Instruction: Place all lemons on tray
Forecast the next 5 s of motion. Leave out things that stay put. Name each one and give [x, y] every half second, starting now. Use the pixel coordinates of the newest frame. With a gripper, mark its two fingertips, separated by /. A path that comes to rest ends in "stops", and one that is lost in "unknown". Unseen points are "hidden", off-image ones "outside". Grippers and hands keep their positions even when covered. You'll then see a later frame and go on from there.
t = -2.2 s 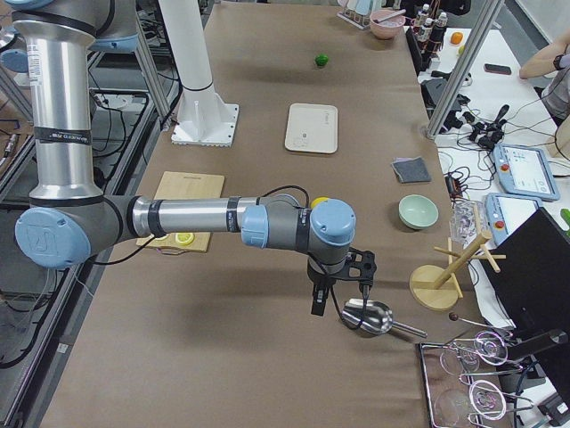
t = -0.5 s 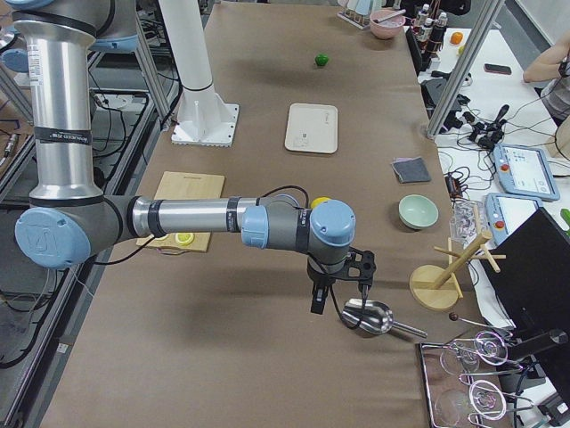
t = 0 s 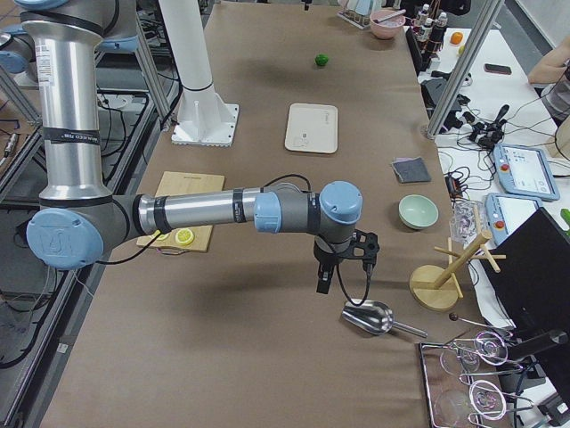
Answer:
yellow lemon: hidden hidden hidden [322, 206] [322, 206] [322, 206] [322, 207] [322, 208] [321, 196] [320, 176] [320, 157]
green lime: [322, 60] [322, 60] [322, 60] [322, 60] [322, 60] [322, 60] [320, 57] [319, 53] [316, 41] [313, 25] [310, 9]
robot's left gripper: [303, 1]/[305, 10] [306, 18]/[308, 27] [312, 33]/[313, 43] [315, 43]/[316, 53] [316, 47]/[317, 57] [318, 50]/[319, 59] [318, 53]/[319, 60] [316, 51]/[317, 56] [314, 33]/[314, 37] [310, 12]/[311, 16] [307, 5]/[308, 9]
robot's right gripper: [327, 257]/[322, 287] [335, 231]/[332, 259] [338, 207]/[337, 231] [331, 192]/[332, 214] [328, 191]/[329, 212] [329, 192]/[330, 212] [327, 196]/[329, 215] [325, 200]/[328, 218] [325, 203]/[326, 217] [325, 184]/[326, 199] [325, 154]/[326, 168]

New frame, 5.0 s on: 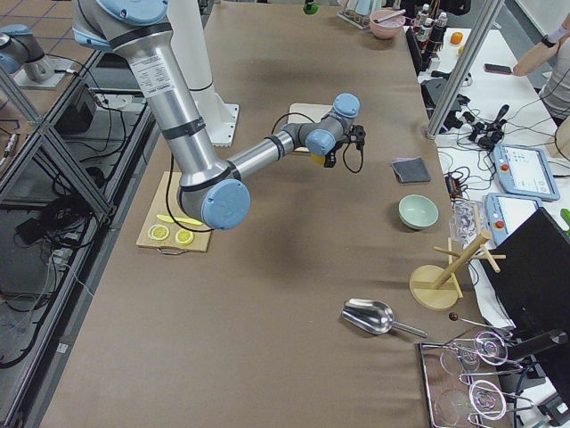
yellow lemon: [320, 156] [315, 136] [312, 134] [309, 133] [307, 134] [308, 137] [309, 140] [309, 140] [308, 139] hidden hidden
green lime: [310, 8] [319, 24] [319, 40] [317, 56] [316, 69] hidden hidden hidden hidden hidden [315, 116]
robot's left gripper: [307, 5]/[308, 9] [315, 21]/[317, 25] [319, 41]/[322, 46] [314, 55]/[317, 61] [312, 69]/[315, 75] [311, 77]/[315, 83] [312, 83]/[317, 89] [309, 98]/[314, 103] [310, 108]/[315, 113] [307, 86]/[316, 95] [308, 56]/[311, 66]
robot's right gripper: [325, 153]/[326, 167] [322, 132]/[320, 145] [315, 127]/[314, 139] [313, 128]/[312, 141] [312, 130]/[311, 143] [311, 133]/[311, 145] [313, 129]/[312, 147] [321, 128]/[319, 146] [329, 132]/[325, 151] [329, 139]/[326, 158] [322, 168]/[323, 188]

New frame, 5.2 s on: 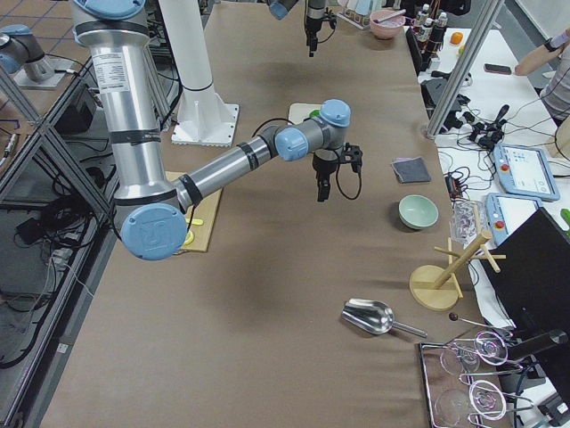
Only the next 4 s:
robot's left gripper: [308, 47]/[311, 57] [304, 29]/[305, 39] [296, 14]/[295, 22] [296, 1]/[295, 9] outside/[295, 1] outside stops
robot's right gripper: [319, 178]/[321, 199] [305, 200]/[307, 224] [305, 218]/[305, 245] [302, 253]/[301, 283] [298, 271]/[295, 303] stops

